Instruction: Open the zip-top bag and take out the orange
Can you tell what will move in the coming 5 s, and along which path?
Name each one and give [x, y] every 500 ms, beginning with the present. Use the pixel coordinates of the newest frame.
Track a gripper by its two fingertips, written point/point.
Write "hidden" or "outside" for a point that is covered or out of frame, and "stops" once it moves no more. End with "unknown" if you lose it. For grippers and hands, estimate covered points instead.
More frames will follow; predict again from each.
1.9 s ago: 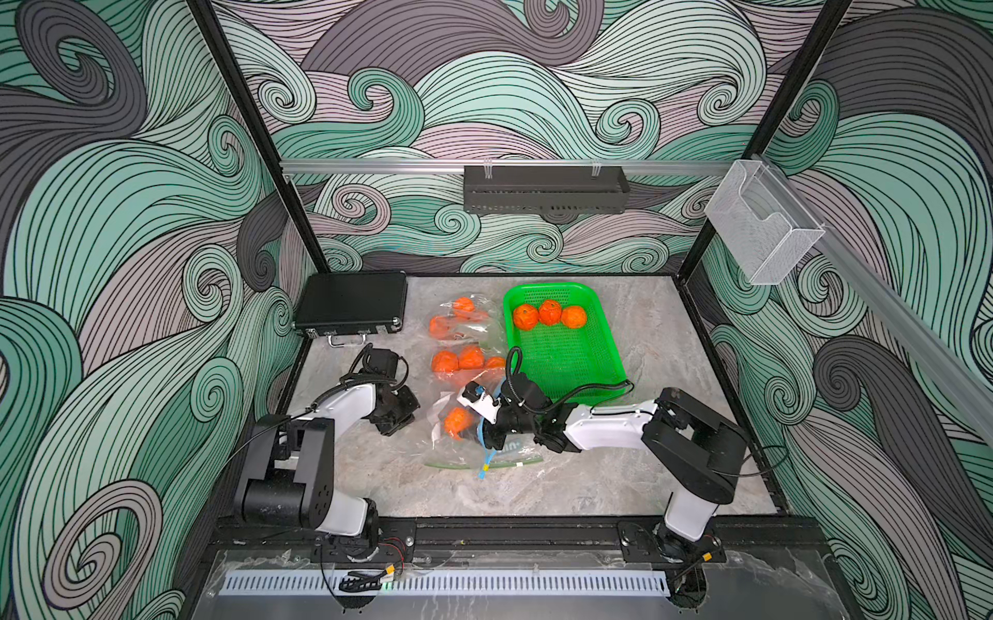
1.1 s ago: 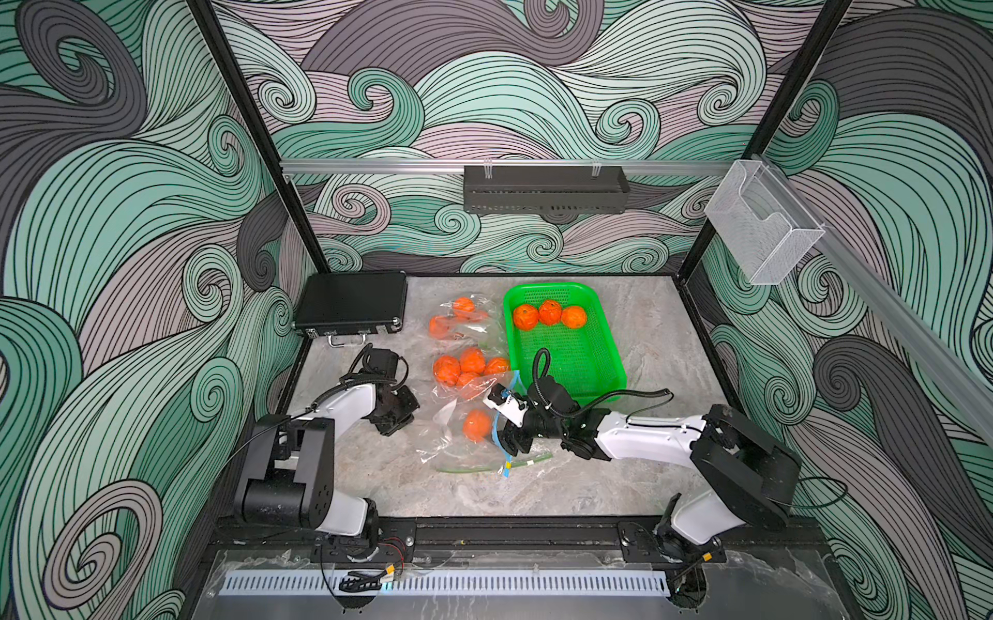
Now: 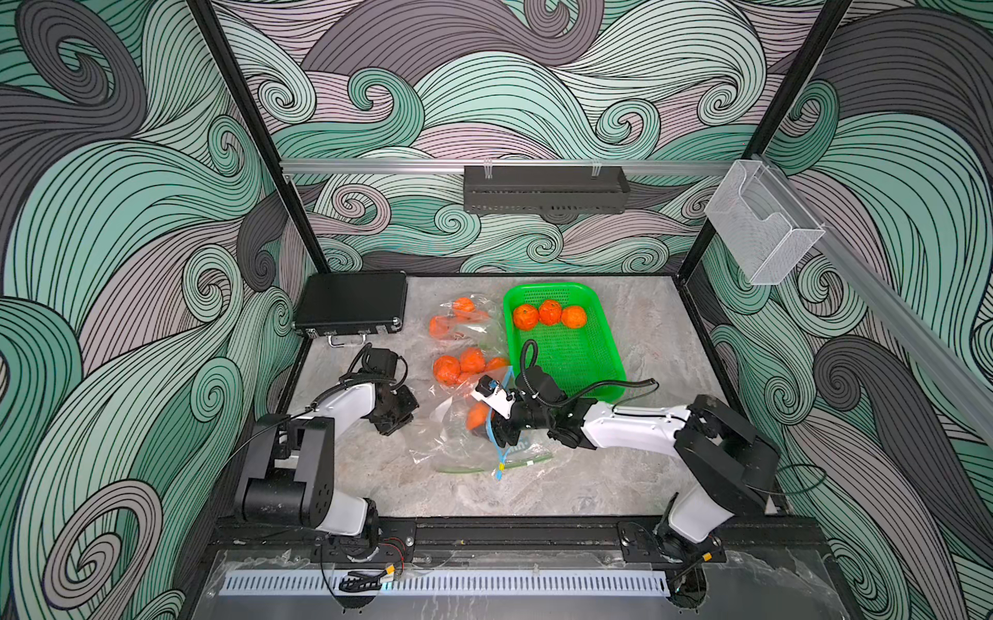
clear zip-top bag with blue zipper: [466, 425] [475, 425] [482, 425] [482, 428] [482, 434] [481, 439] [483, 442] [458, 434] [405, 425] [342, 422] [318, 424]
orange: [479, 417] [518, 380] [549, 344] [540, 335] [536, 336] stops
robot's left gripper: [410, 419]/[411, 419] [410, 419]/[410, 418] [409, 418]/[409, 418] [404, 403]/[405, 403] [395, 401]/[406, 393] [396, 390]/[418, 376] [487, 406]/[519, 422] [492, 419]/[509, 434] [410, 389]/[411, 389] [328, 384]/[358, 380] [378, 385]/[411, 374]
robot's right gripper: [473, 430]/[482, 409] [519, 402]/[533, 384] [540, 343]/[558, 335] [524, 343]/[541, 339] [517, 341]/[538, 336] [524, 327]/[551, 320] [555, 361]/[583, 353] [564, 372]/[591, 365] [564, 372]/[588, 366] [559, 379]/[582, 371] [552, 401]/[571, 390]

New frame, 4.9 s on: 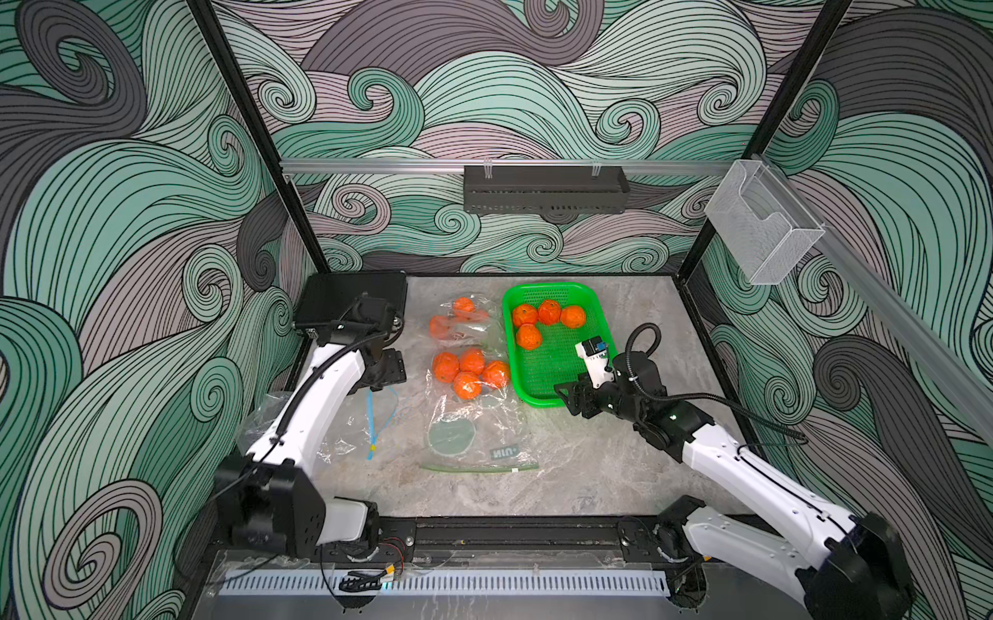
clear zip-top bag with green zipper: [475, 411] [475, 411] [475, 411] [474, 410] [466, 405] [464, 379] stops
robot's left gripper: [359, 385]/[394, 376] [414, 420]/[438, 407] [428, 424]/[450, 412] [429, 423]/[450, 412] [430, 420]/[450, 411] [434, 357]/[455, 365] [458, 361]/[469, 395] [470, 368]/[473, 385] [474, 378]/[475, 380] [473, 385]/[474, 387] [475, 393]/[475, 395]
robot's right gripper: [555, 389]/[576, 379] [544, 454]/[560, 443] [532, 462]/[552, 457] [517, 459]/[533, 458] [508, 453]/[509, 453] [481, 393]/[481, 393] [490, 367]/[490, 367] [492, 370]/[492, 370] [493, 372]/[493, 372] [516, 383]/[527, 360] [494, 407]/[495, 381]

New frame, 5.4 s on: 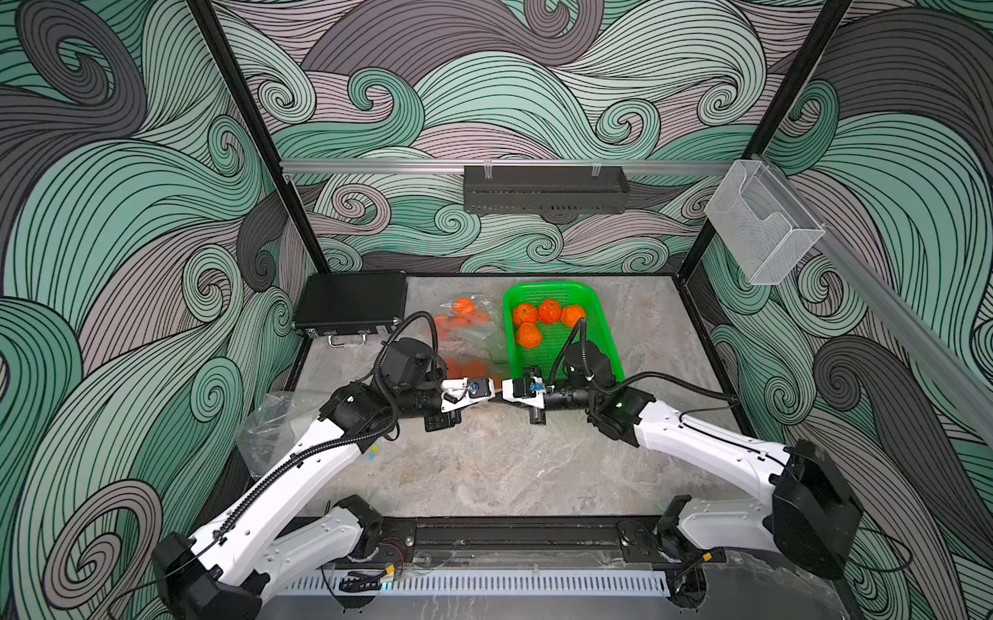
clear zip-top bag with green zipper: [469, 377] [472, 381] [475, 385] [476, 386] [478, 387] [480, 388] [473, 398] [473, 401] [473, 401] [467, 384] [410, 397]
orange: hidden [472, 397] [471, 398] [470, 398] [471, 400] [473, 402] [472, 403] [472, 403] [472, 403] [469, 403] [408, 423]
orange: [450, 370] hidden hidden hidden hidden [452, 398] [445, 403] [447, 408] [447, 408] [444, 409] [400, 432]
orange: [473, 369] hidden [473, 383] [473, 383] [473, 384] [473, 385] [470, 391] [470, 391] [470, 391] [464, 389] [402, 406]
orange: [493, 389] [498, 392] [501, 396] [503, 397] [502, 399] [500, 403] [504, 401] [503, 403] [503, 403] [489, 403] [416, 377]
robot's left gripper: [475, 397]/[475, 399] [477, 385]/[477, 388] [457, 387]/[458, 389] [438, 403]/[439, 406] [427, 411]/[428, 413] [423, 414]/[425, 420] [447, 368]/[462, 406] [471, 376]/[479, 392] [473, 389]/[480, 401] [448, 360]/[449, 361] [394, 324]/[394, 324]
robot's right gripper: [489, 400]/[489, 400] [503, 377]/[503, 377] [522, 357]/[522, 357] [524, 355]/[524, 355] [526, 353]/[526, 353] [526, 353]/[526, 352] [522, 362]/[522, 361] [520, 367]/[520, 366] [520, 369]/[520, 368] [525, 360]/[540, 325] [546, 336]/[571, 320]

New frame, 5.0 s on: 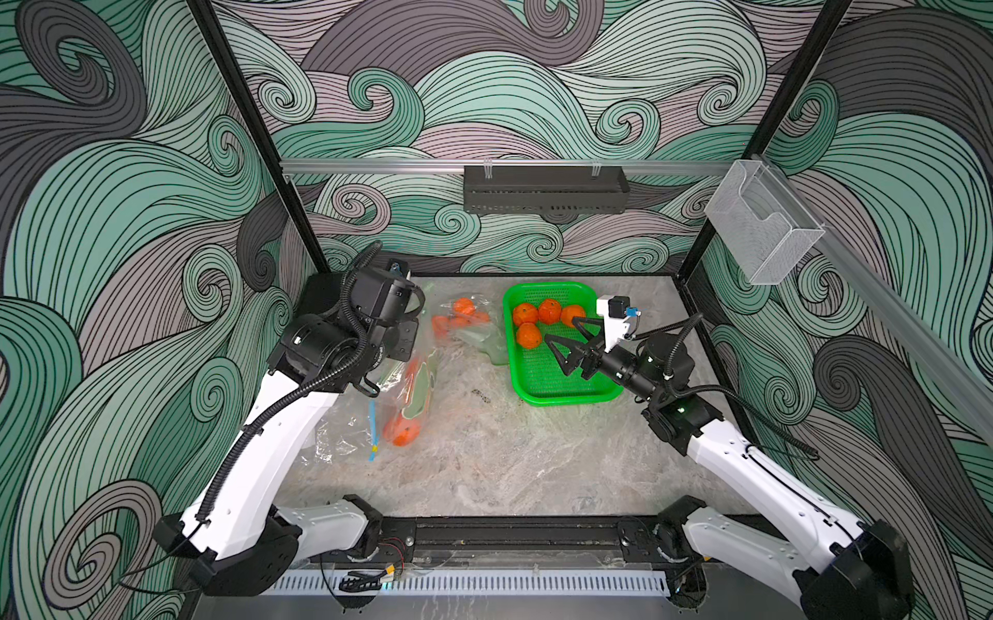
clear zip-top bag with green zipper: [410, 397] [441, 408] [446, 414] [450, 415] [455, 415] [455, 415] [455, 417] [455, 420] [457, 423] [463, 420] [468, 418]
orange: [408, 423] [434, 422] [437, 418] [441, 415] [439, 414] [438, 415] [441, 415] [444, 415] [445, 415] [458, 409] [465, 409]
orange: [400, 432] [408, 432] [409, 434] [411, 436] [410, 434] [408, 432] [409, 431] [410, 431] [410, 429] [424, 429] [431, 433]
orange: [402, 406] [416, 409] hidden hidden hidden hidden hidden [417, 408] [419, 405] [432, 403] [439, 405]
orange: [416, 377] hidden hidden hidden hidden hidden hidden [439, 386] [441, 384] [451, 381] [455, 382]
robot's left gripper: [394, 324]/[394, 324] [466, 403]/[467, 403] [499, 405]/[500, 405] [503, 407]/[504, 407] [501, 406]/[502, 406] [503, 406]/[503, 406] [443, 381]/[478, 378] [387, 411]/[420, 393] [398, 406]/[422, 392] [423, 386]/[423, 385] [428, 391]/[429, 391]
robot's right gripper: [546, 336]/[571, 320] [555, 366]/[570, 354] [511, 411]/[516, 405] [501, 403]/[503, 402] [512, 412]/[515, 410] [494, 413]/[499, 408] [487, 428]/[491, 417] [482, 440]/[485, 426] [481, 447]/[484, 432] [479, 445]/[482, 431] [484, 439]/[491, 422]

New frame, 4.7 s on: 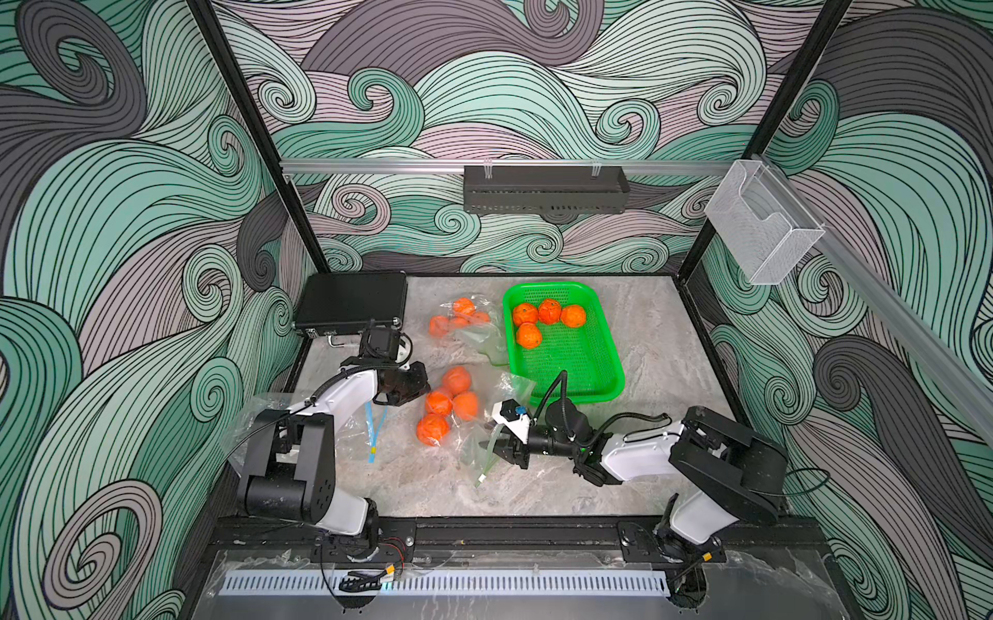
clear zip-top bag with green zipper: [467, 417] [469, 419] [466, 419] [465, 420] [468, 419] [470, 417] [471, 415] [471, 413] [465, 410] [456, 405] [449, 402]
orange: [466, 406] [464, 411] [461, 412] [458, 412] [462, 413] [471, 425] [483, 439] [484, 440] [476, 431] [466, 421] [460, 411]
orange: [433, 429] [430, 436] [427, 432] [420, 427] [420, 424] [423, 419] [426, 414] [427, 410] [423, 406] [417, 404] [412, 400]
orange: [458, 380] [453, 383] [451, 379] [448, 372] [448, 368] [453, 369] [459, 371] [461, 372] [457, 369] [450, 365] [444, 360]
robot's left gripper: [429, 389]/[429, 389] [434, 390]/[434, 390] [433, 384]/[433, 384] [428, 382]/[429, 382] [428, 381]/[429, 381] [450, 377]/[451, 378] [444, 377]/[448, 378] [437, 374]/[443, 375] [437, 379]/[443, 380] stops
robot's right gripper: [480, 444]/[484, 428] [487, 438]/[495, 420] [490, 444]/[498, 427] [503, 461]/[511, 444] [505, 461]/[514, 443] [502, 463]/[511, 444] [500, 465]/[508, 446] [493, 463]/[501, 443] [479, 446]/[490, 421] [462, 440]/[475, 411] [455, 427]/[468, 404]

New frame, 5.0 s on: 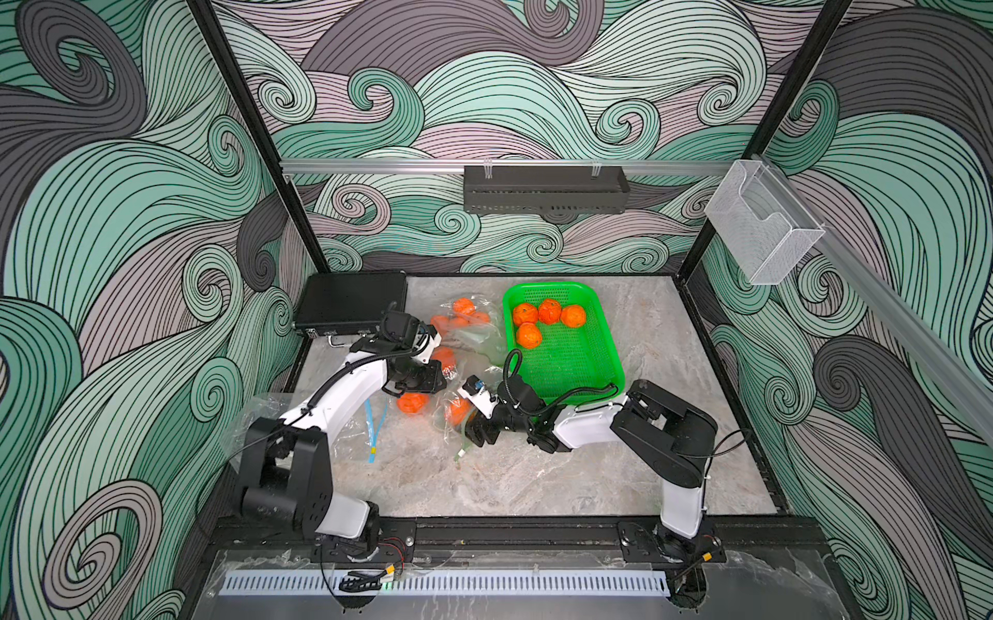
orange: [459, 411] [464, 419] [479, 432] [486, 434] [487, 435] [498, 429] [557, 359] [561, 338] [556, 334] [556, 336] [562, 345]
robot's left gripper: [439, 386]/[446, 386] [454, 407]/[457, 407] [453, 414]/[456, 414] stops
robot's right gripper: [455, 428]/[468, 404] [457, 430]/[469, 406] [462, 431]/[471, 413] [469, 442]/[478, 421] [472, 447]/[481, 428] [484, 439]/[493, 417] [545, 366]/[563, 353] [552, 336]/[571, 337] [543, 327]/[561, 331] [541, 326]/[563, 331] [556, 319]/[575, 322]

